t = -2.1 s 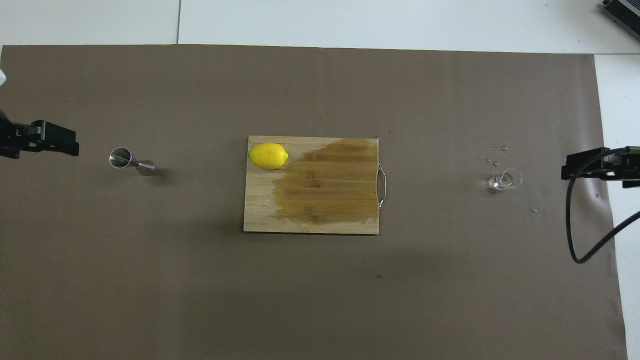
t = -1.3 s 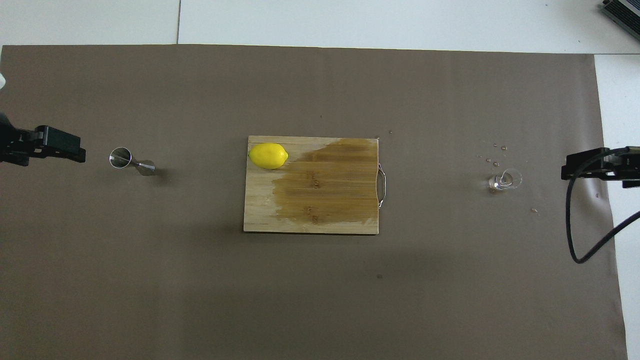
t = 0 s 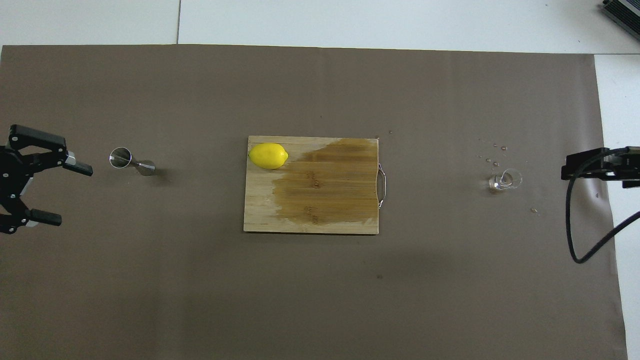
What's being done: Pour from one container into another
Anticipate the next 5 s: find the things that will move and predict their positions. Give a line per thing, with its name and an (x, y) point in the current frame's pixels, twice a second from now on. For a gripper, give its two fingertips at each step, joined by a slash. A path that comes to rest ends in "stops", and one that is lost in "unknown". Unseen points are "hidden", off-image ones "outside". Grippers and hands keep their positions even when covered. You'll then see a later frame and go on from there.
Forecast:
robot's left gripper: (87, 172)/(58, 218) (91, 162)/(70, 214) (104, 156)/(88, 207) (100, 147)/(89, 199) (99, 140)/(92, 186) (102, 131)/(98, 174) (108, 128)/(106, 170) (108, 127)/(106, 169) (126, 131)/(123, 168) (120, 130)/(118, 167) (112, 132)/(110, 168)

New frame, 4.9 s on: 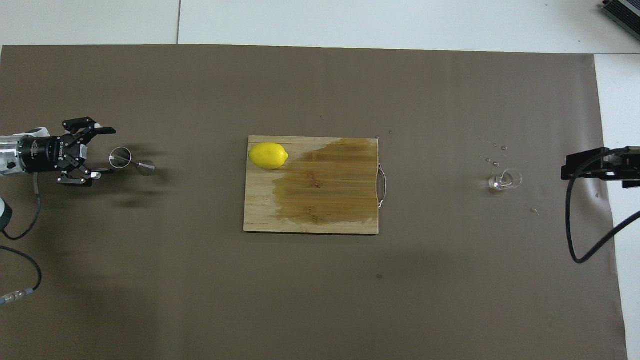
steel jigger: (131, 162) (131, 162) (131, 162) (131, 162) (131, 162) (131, 162) (131, 162) (131, 160) (130, 160) (141, 145) (183, 138)
robot's left gripper: (111, 131)/(110, 168) (119, 133)/(116, 170) (119, 137)/(114, 174) (123, 144)/(117, 181) (126, 144)/(120, 181) (126, 141)/(120, 178) (128, 142)/(124, 173) (129, 146)/(126, 168) (128, 147)/(126, 166) (133, 139)/(131, 159) (181, 112)/(179, 134)

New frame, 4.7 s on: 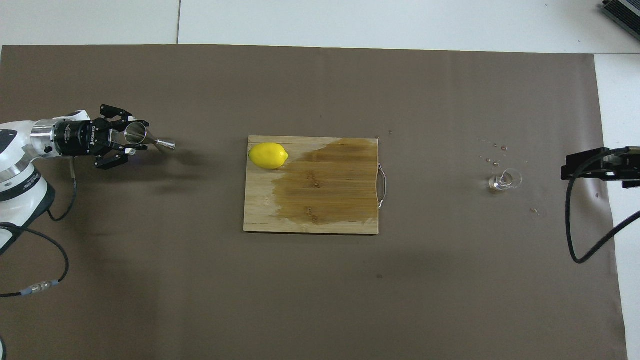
steel jigger: (147, 138) (213, 137) (270, 140) (295, 154) (308, 162) stops
robot's left gripper: (145, 124)/(143, 145) (212, 113)/(211, 135) (283, 127)/(284, 148) (312, 145)/(315, 165) (309, 150)/(312, 170) (310, 153)/(313, 173) (309, 151)/(313, 174) (302, 144)/(308, 181) (262, 122)/(268, 161) (154, 108)/(154, 154) (86, 118)/(76, 163)
robot's right gripper: (625, 180)/(567, 173) (625, 180)/(567, 173) (625, 180)/(567, 173) (625, 180)/(567, 173) (625, 180)/(567, 173) (625, 180)/(567, 173) (625, 180)/(567, 173) (625, 180)/(567, 173) (625, 180)/(567, 173) (612, 168)/(556, 170) (595, 166)/(565, 191)

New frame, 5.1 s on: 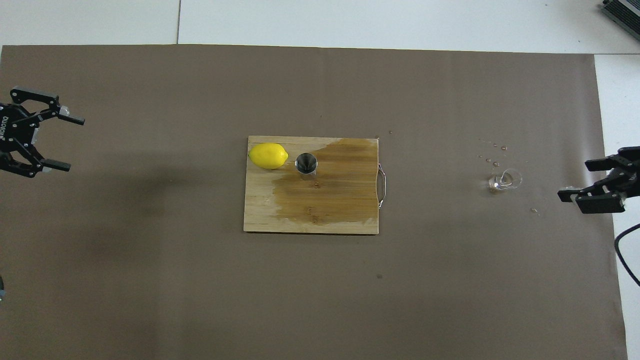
small clear glass: (505, 180) (505, 180) (505, 180) (505, 180) (505, 180) (505, 180) (505, 180) (503, 178) (499, 167) (483, 146) (442, 129)
robot's left gripper: (81, 123)/(68, 165) (66, 146)/(27, 169) (81, 136)/(25, 144) (87, 145)/(35, 146) (107, 171)/(60, 172) (108, 174)/(61, 174) (99, 175)/(51, 176) (98, 160)/(47, 160) (100, 181)/(51, 180) (94, 178)/(43, 178) (78, 158)/(21, 160)
robot's right gripper: (587, 166)/(562, 194) (561, 169)/(551, 203) (536, 163)/(533, 197) (518, 168)/(518, 201) (513, 164)/(512, 197) (508, 165)/(506, 198) (505, 164)/(503, 195) (501, 170)/(500, 188) (494, 157)/(494, 175) (479, 137)/(477, 155) (438, 123)/(433, 141)

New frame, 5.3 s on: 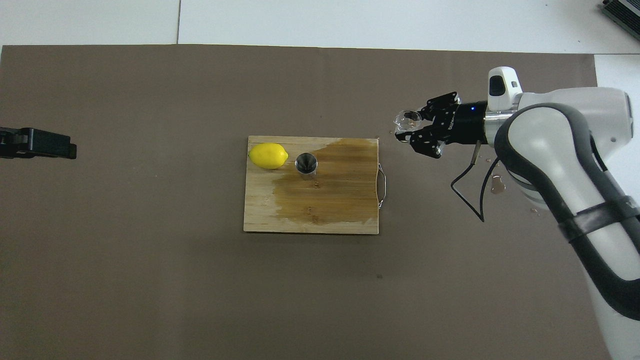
small clear glass: (408, 122) (365, 132) (344, 136) (328, 148) (322, 156) (321, 159) (319, 161) hidden hidden hidden hidden
robot's left gripper: (68, 150)/(9, 151) (66, 154)/(7, 155) (71, 202)/(13, 203) (70, 220)/(12, 221) stops
robot's right gripper: (405, 118)/(398, 135) (368, 130)/(359, 147) (352, 132)/(340, 150) (337, 142)/(325, 161) (333, 152)/(321, 169) (336, 152)/(324, 170) (332, 159)/(320, 176) (329, 161)/(316, 178) stops

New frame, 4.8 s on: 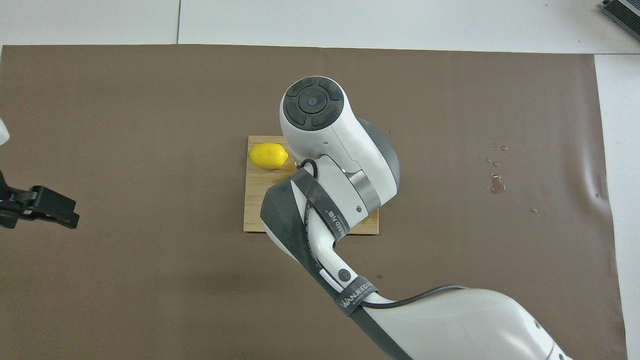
robot's left gripper: (70, 221)/(12, 222) (70, 221)/(12, 222) (70, 221)/(12, 222) (70, 221)/(12, 222) (70, 221)/(12, 222) (70, 221)/(12, 222) (70, 221)/(12, 222) (68, 218)/(10, 219) (61, 171)/(2, 173) (54, 151)/outside (53, 153)/outside
robot's right gripper: (327, 161)/(314, 177) (327, 159)/(314, 175) (326, 157)/(313, 173) (326, 156)/(313, 172) (325, 156)/(312, 171) (327, 158)/(313, 174) (327, 159)/(314, 175) (325, 159)/(312, 175) (325, 140)/(311, 157) (374, 110)/(363, 128) (474, 119)/(469, 138)

